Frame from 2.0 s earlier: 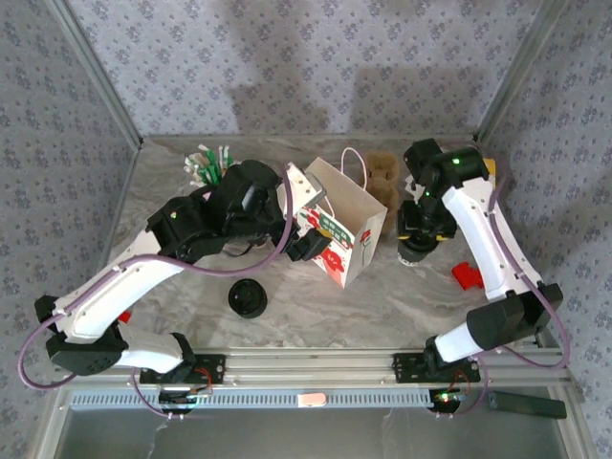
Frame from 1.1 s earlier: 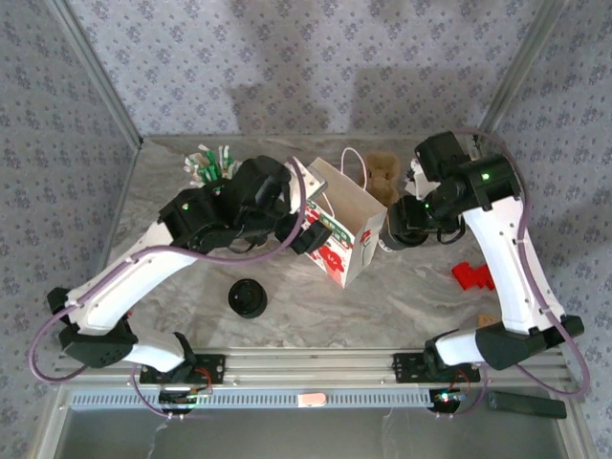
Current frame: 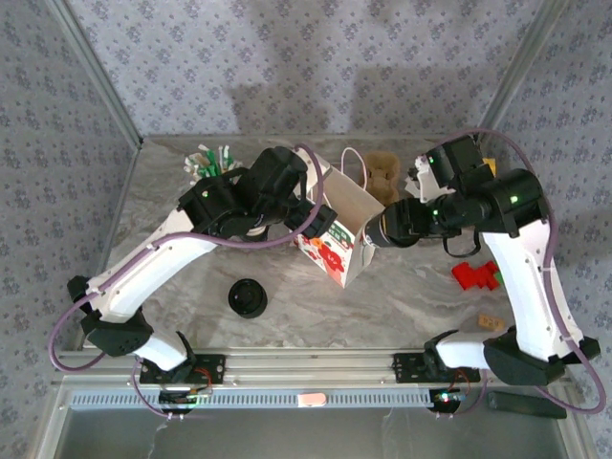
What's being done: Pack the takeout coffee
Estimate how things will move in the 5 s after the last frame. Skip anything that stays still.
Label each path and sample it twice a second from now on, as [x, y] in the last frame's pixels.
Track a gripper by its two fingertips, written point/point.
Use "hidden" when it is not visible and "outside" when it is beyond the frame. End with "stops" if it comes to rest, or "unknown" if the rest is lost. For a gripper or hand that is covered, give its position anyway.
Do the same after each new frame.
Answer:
black lidded coffee cup: [388, 229] [388, 220] [379, 203] [367, 198] [356, 193] [349, 192] [349, 197] [348, 203] [347, 207] [345, 212] [346, 218]
robot's left gripper: [291, 184]/[326, 211] [285, 184]/[321, 210] [283, 184]/[319, 209] [269, 190]/[307, 215] [261, 195]/[299, 220] [259, 197]/[296, 221] stops
robot's right gripper: [391, 226]/[416, 226] [392, 219]/[418, 220] [383, 202]/[408, 203] [367, 182]/[392, 183] [351, 182]/[376, 181] [340, 189]/[365, 186] [335, 196]/[359, 192] [340, 204]/[363, 196] [339, 205]/[362, 198] [336, 208]/[359, 200] [337, 216]/[358, 208]

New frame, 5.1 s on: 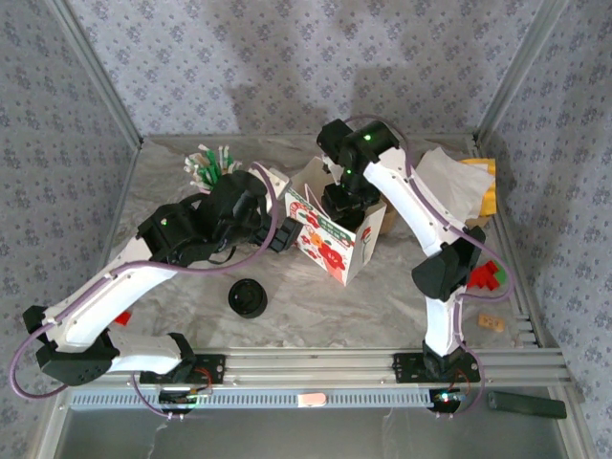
robot's right gripper: [337, 216]/[359, 209] [338, 218]/[359, 210] [336, 221]/[357, 213] [337, 223]/[358, 214] [337, 223]/[358, 214] [337, 223]/[358, 214] [337, 222]/[358, 214] [337, 222]/[358, 214] [340, 226]/[361, 217] [344, 229]/[366, 221] [344, 229]/[366, 221]

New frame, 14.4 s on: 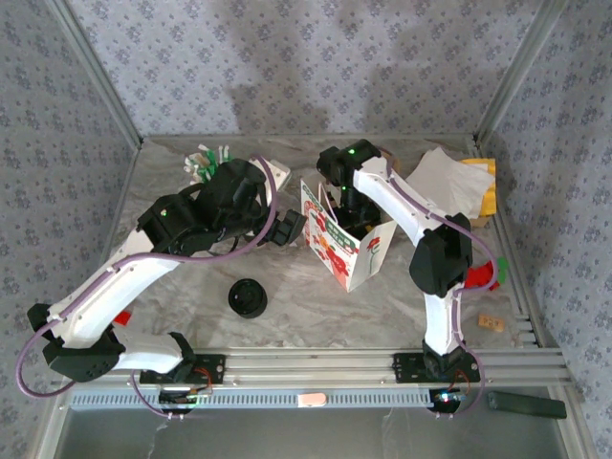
robot's right gripper: [345, 242]/[365, 234] [344, 241]/[365, 233] [344, 242]/[365, 234] [344, 244]/[365, 236] [344, 244]/[364, 236] [344, 245]/[367, 235] [343, 243]/[369, 231] [342, 238]/[370, 227] [341, 231]/[370, 220] [337, 216]/[366, 205] [333, 202]/[363, 192]

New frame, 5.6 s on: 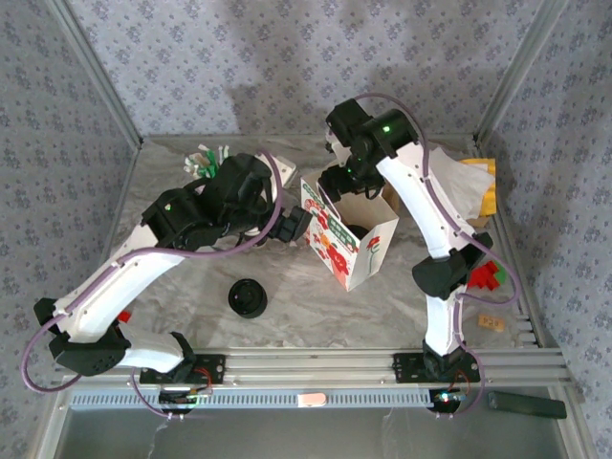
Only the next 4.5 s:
robot's left gripper: [265, 191]/[302, 213] [263, 184]/[301, 205] [259, 178]/[299, 197] [241, 165]/[287, 175] [193, 156]/[237, 148] [172, 166]/[200, 155] [173, 166]/[191, 157] [178, 167]/[190, 161] [181, 163]/[188, 160] [185, 161]/[185, 161]
robot's right gripper: [331, 198]/[359, 189] [337, 195]/[362, 188] [341, 189]/[361, 184] [359, 164]/[379, 158] [328, 189]/[345, 180] [303, 177]/[319, 170] [269, 190]/[286, 185] [266, 192]/[283, 186] stops

